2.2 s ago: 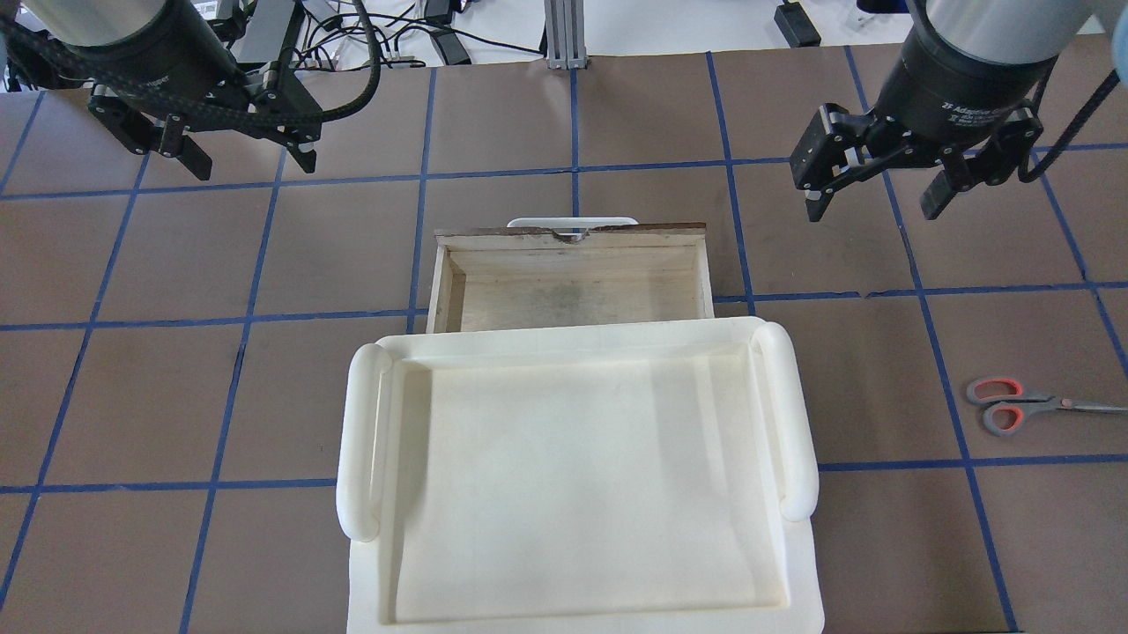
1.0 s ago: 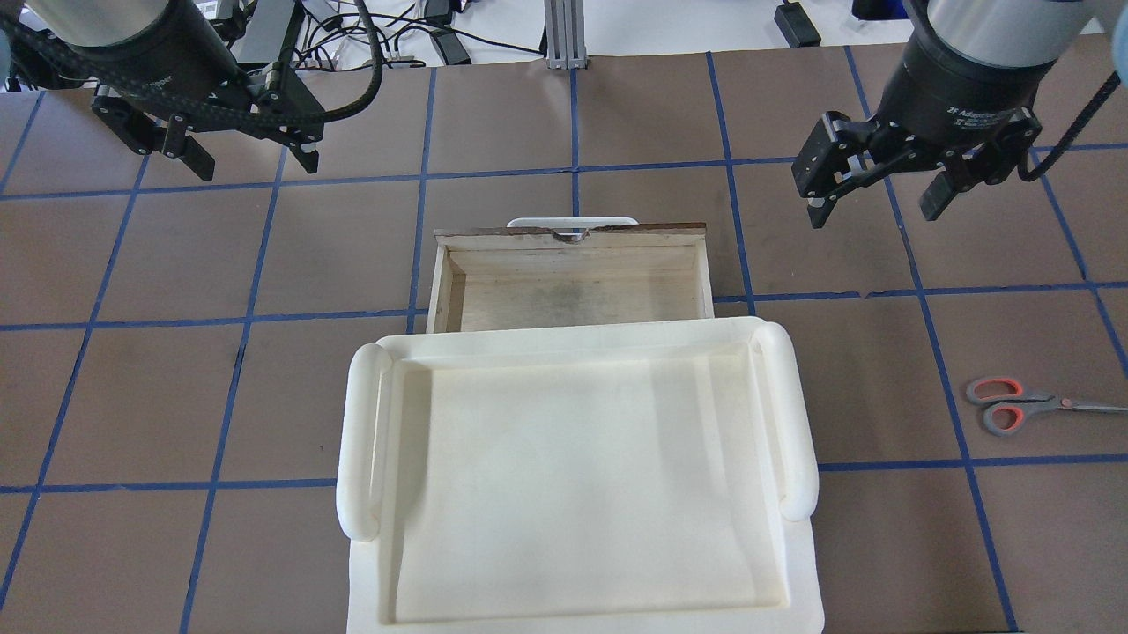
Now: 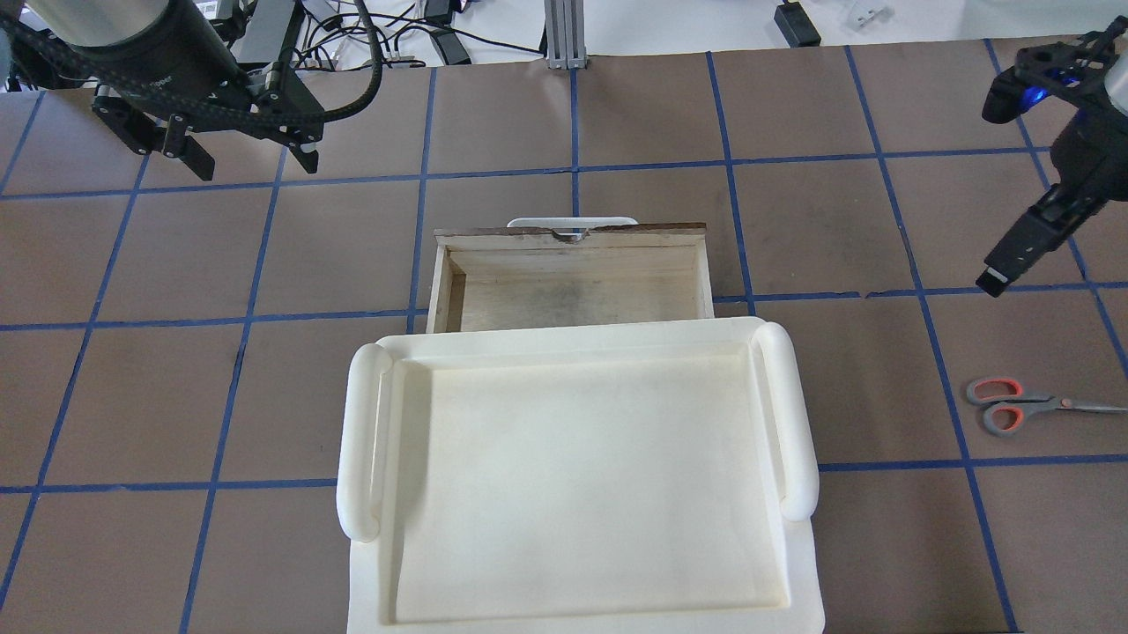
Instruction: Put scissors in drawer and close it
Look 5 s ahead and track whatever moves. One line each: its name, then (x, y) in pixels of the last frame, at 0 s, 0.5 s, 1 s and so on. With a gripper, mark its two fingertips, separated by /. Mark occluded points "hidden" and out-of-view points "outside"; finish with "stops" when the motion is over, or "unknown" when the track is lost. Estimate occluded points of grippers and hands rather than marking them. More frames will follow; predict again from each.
scissors with orange and grey handles: (1036, 405) (1036, 405) (1036, 405) (1036, 405) (1036, 405) (1036, 405) (1036, 392) (1037, 344) (1038, 296) (960, 261) (817, 236)
right gripper: (987, 291)/(998, 292) (1067, 336)/(1080, 341) (1102, 368)/(1120, 377) (1072, 361)/(1094, 398) (1043, 355)/(1069, 419) (1031, 366)/(1056, 425) (1026, 364)/(1047, 413) (1031, 322)/(1047, 360) (1037, 280)/(1047, 306) (966, 248)/(972, 269) (830, 226)/(835, 245)

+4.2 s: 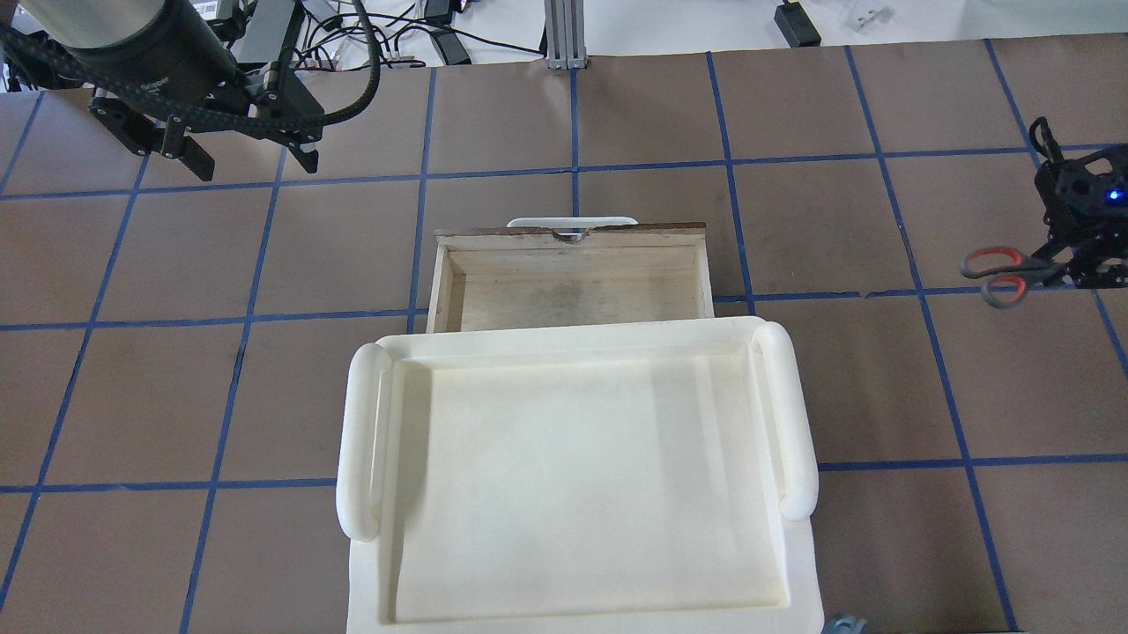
scissors with orange and grey handles: (1038, 275) (895, 250) (753, 224) (626, 228) (559, 297) (562, 314) stops
left gripper: (206, 178)/(312, 171) (205, 185)/(309, 180) (204, 192)/(307, 190) (202, 199)/(304, 199) (200, 206)/(303, 206) (196, 205)/(300, 205) (196, 204)/(300, 204) (213, 188)/(313, 188) (271, 170)/(364, 171) (333, 152)/(419, 153) (393, 141)/(472, 143)
right gripper: (1040, 261)/(1047, 282) (904, 238)/(910, 258) (769, 215)/(773, 234) (644, 221)/(648, 239) (566, 288)/(571, 308) (567, 304)/(573, 325) (604, 278)/(610, 296) (771, 214)/(786, 220) (776, 195)/(821, 195) (764, 181)/(843, 176) (754, 170)/(860, 161)

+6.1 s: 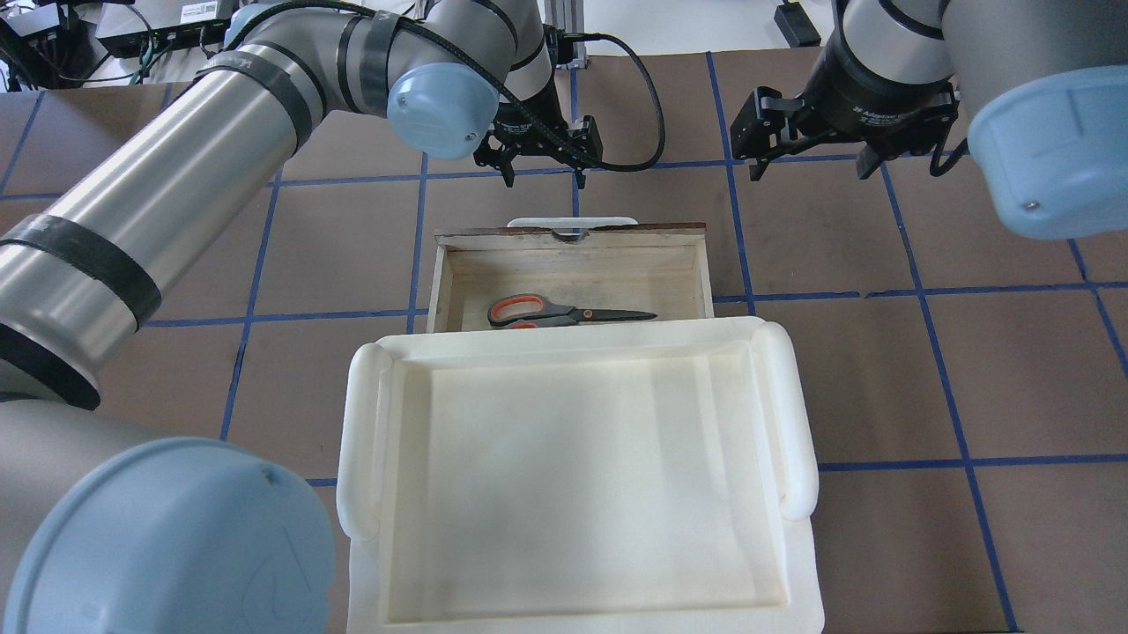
scissors with orange and grey handles: (562, 317) (562, 317) (562, 317) (562, 317) (562, 321) (560, 334) (559, 343) hidden hidden hidden hidden
wooden drawer with white handle: (571, 292) (571, 292) (571, 292) (571, 293) (571, 296) (569, 308) (567, 319) (565, 329) (565, 337) (567, 343) (567, 351)
left gripper: (509, 185)/(582, 187) (526, 199)/(599, 203) (532, 209)/(604, 213) (530, 222)/(604, 225) (527, 229)/(601, 229) (524, 241)/(599, 240) (521, 254)/(596, 251) (517, 267)/(590, 263) (516, 274)/(588, 272) (515, 279)/(590, 278) (513, 286)/(590, 286)

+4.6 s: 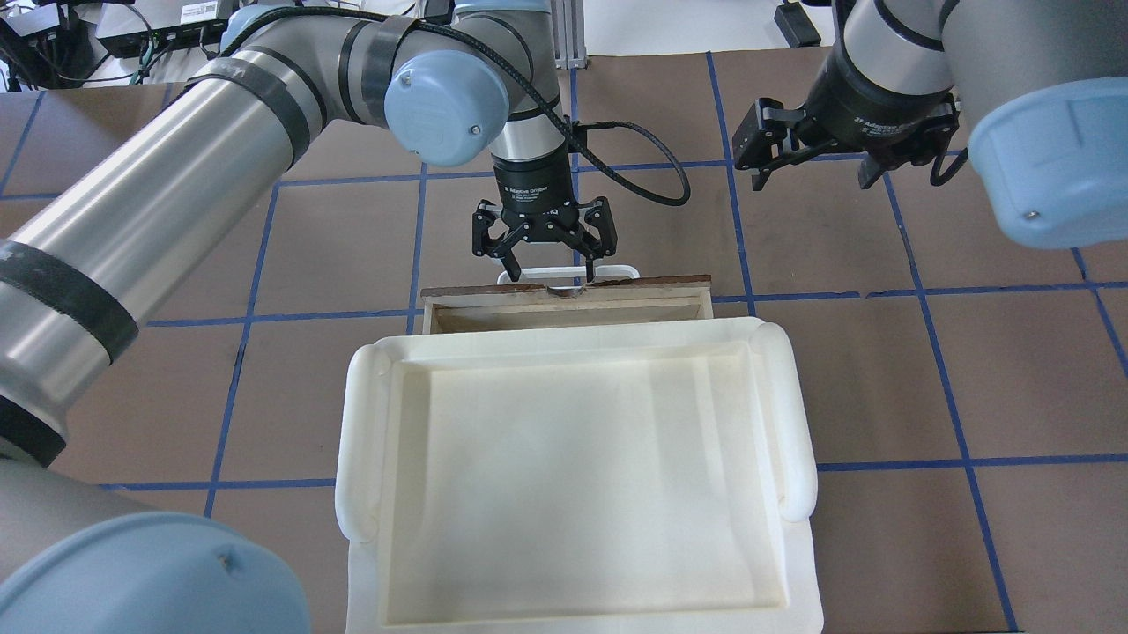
wooden drawer with white handle: (567, 345) (567, 356) (568, 374) (569, 385) (569, 395) stops
left gripper: (515, 280)/(590, 280) (512, 291)/(590, 291) (507, 314)/(589, 311) (506, 323)/(588, 318) (505, 330)/(588, 324) (507, 333)/(594, 326) (504, 337)/(596, 328) (503, 337)/(596, 329) (503, 327)/(591, 319) (447, 265)/(532, 249) (363, 202)/(452, 183)
right gripper: (758, 190)/(865, 188) (758, 197)/(866, 195) (760, 231)/(869, 227) stops

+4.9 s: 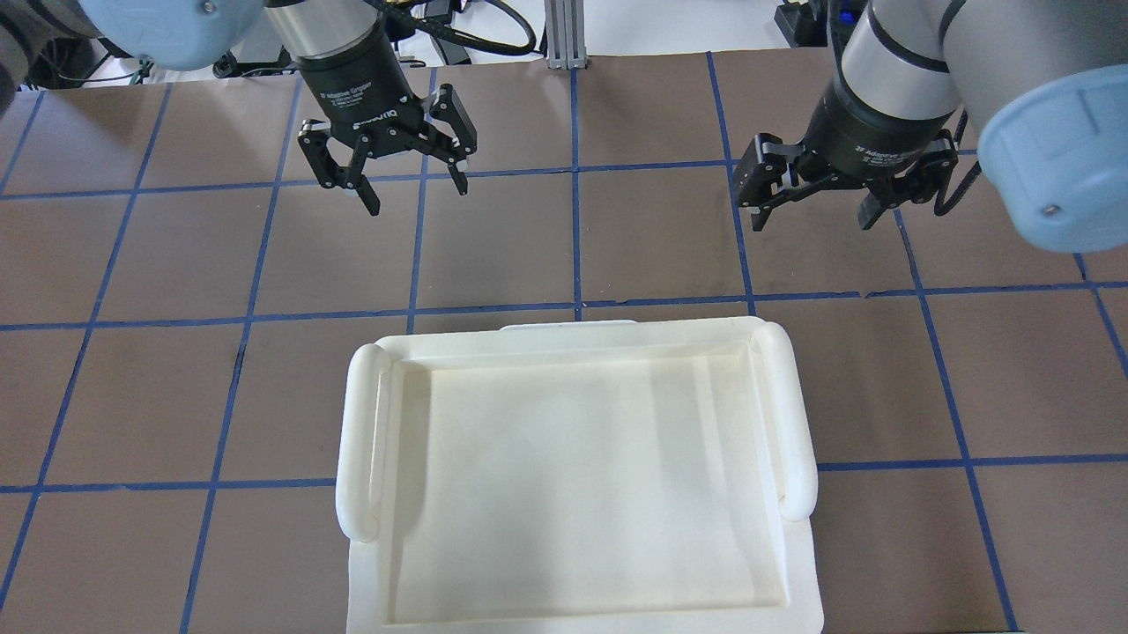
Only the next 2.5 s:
left gripper: (375, 213)/(463, 192) (306, 155)/(402, 140) (278, 173)/(377, 164) (271, 184)/(372, 174) (268, 191)/(370, 181) (266, 197)/(368, 187)

